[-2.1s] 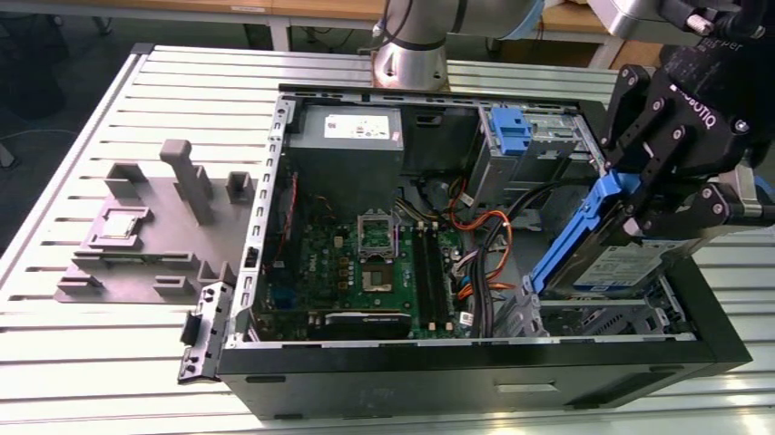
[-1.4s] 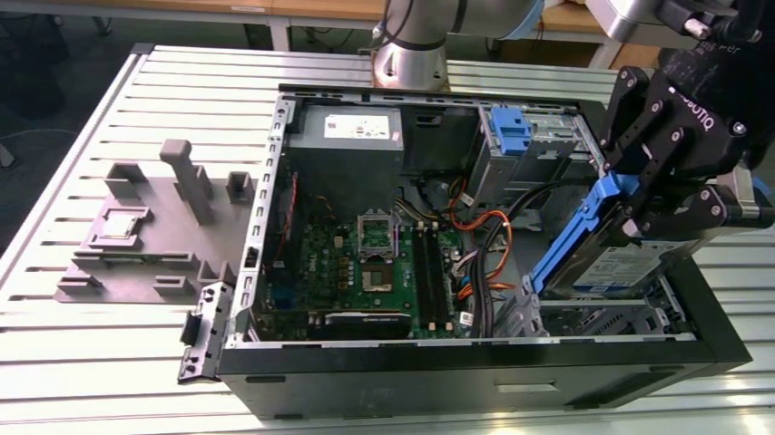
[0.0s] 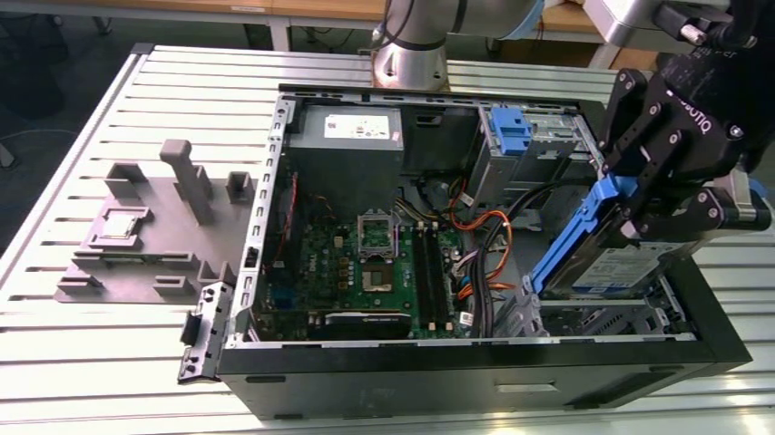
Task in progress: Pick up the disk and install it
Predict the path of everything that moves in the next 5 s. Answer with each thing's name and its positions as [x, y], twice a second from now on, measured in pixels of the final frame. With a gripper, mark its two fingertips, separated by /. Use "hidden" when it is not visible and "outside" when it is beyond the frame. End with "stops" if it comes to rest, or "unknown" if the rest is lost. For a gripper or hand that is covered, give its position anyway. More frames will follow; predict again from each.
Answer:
hard disk in blue caddy: [630, 244] [630, 245] [629, 246] [628, 247] [627, 248] [625, 251] [624, 253] [622, 254] [620, 256] stops
black Robotiq gripper: [621, 245]/[615, 226] [621, 246]/[615, 227] [621, 247]/[615, 228] [620, 249]/[614, 230] [618, 251]/[612, 231] [617, 253]/[611, 234] [615, 255]/[609, 236] [614, 257]/[607, 237] [612, 259]/[605, 239] stops

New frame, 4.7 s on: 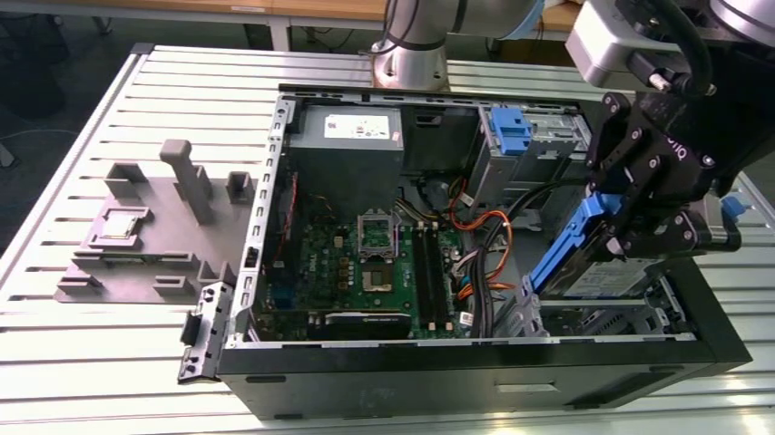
hard disk in blue caddy: [618, 260] [616, 262] [614, 265] [612, 266] [611, 268] [609, 270] [608, 272] [606, 274] [605, 276] stops
black Robotiq gripper: [610, 261]/[604, 242] [609, 263]/[603, 244] [607, 266]/[601, 247] [605, 267]/[599, 249] [604, 269]/[598, 251] [602, 271]/[596, 253] [600, 273]/[594, 255] [599, 275]/[593, 257] [598, 277]/[591, 259] stops

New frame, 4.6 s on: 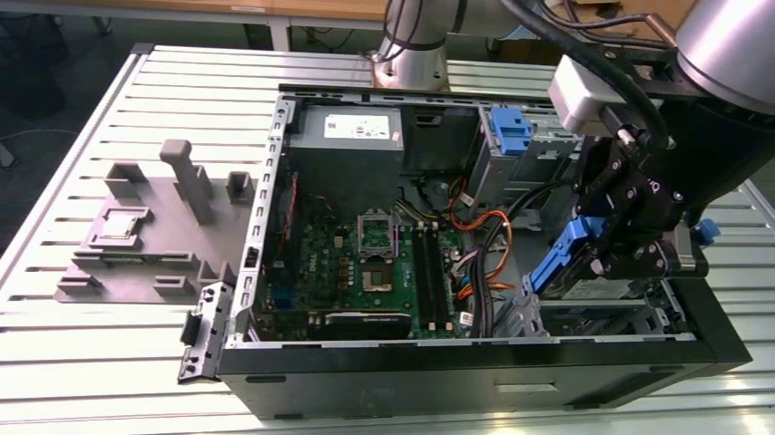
hard disk in blue caddy: [603, 278] [602, 280] [600, 282] [599, 284] [597, 285] [595, 287] [594, 288] [592, 290] [591, 292] stops
black Robotiq gripper: [596, 279]/[590, 261] [595, 281]/[589, 263] [594, 283]/[587, 265] [592, 285]/[586, 267] [591, 286]/[585, 268] [589, 288]/[583, 270] [588, 290]/[582, 272] [586, 291]/[580, 273] [585, 293]/[579, 275] stops

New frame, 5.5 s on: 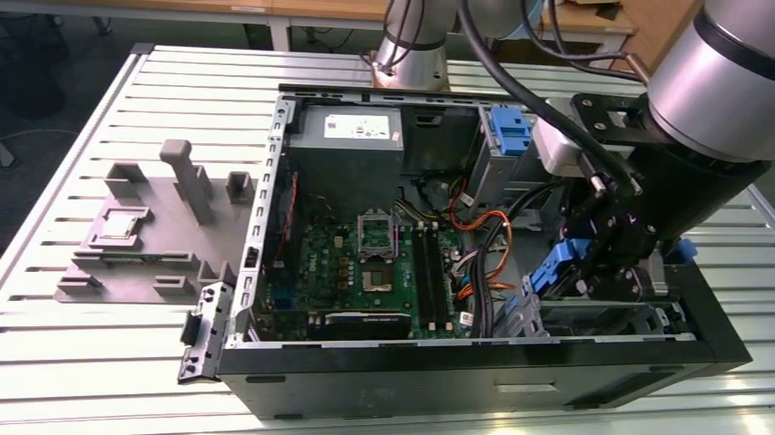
hard disk in blue caddy: [587, 297] [586, 299] [584, 300] [583, 302] [582, 304] [580, 306] [579, 306] [579, 307] [579, 307] [568, 320] [563, 325]
black Robotiq gripper: [581, 298]/[575, 280] [580, 300]/[574, 282] [580, 301]/[573, 283] [578, 303]/[572, 285] [577, 304]/[571, 287] [575, 306]/[569, 289] [574, 306]/[568, 290] [574, 307]/[568, 290] [574, 307]/[568, 290] [570, 323]/[555, 271] [568, 330]/[550, 263]

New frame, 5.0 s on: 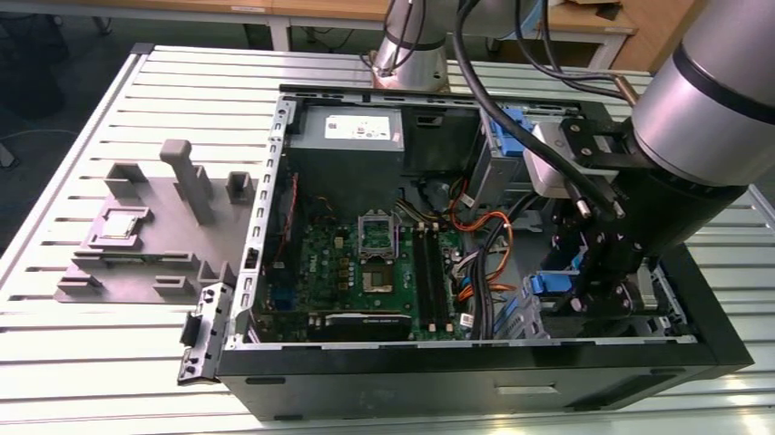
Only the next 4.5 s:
black Robotiq gripper: [568, 330]/[550, 263] [570, 326]/[552, 260] [574, 314]/[557, 257] [569, 291]/[563, 274] [568, 286]/[565, 278] [568, 285]/[566, 278] [570, 285]/[568, 278] stops

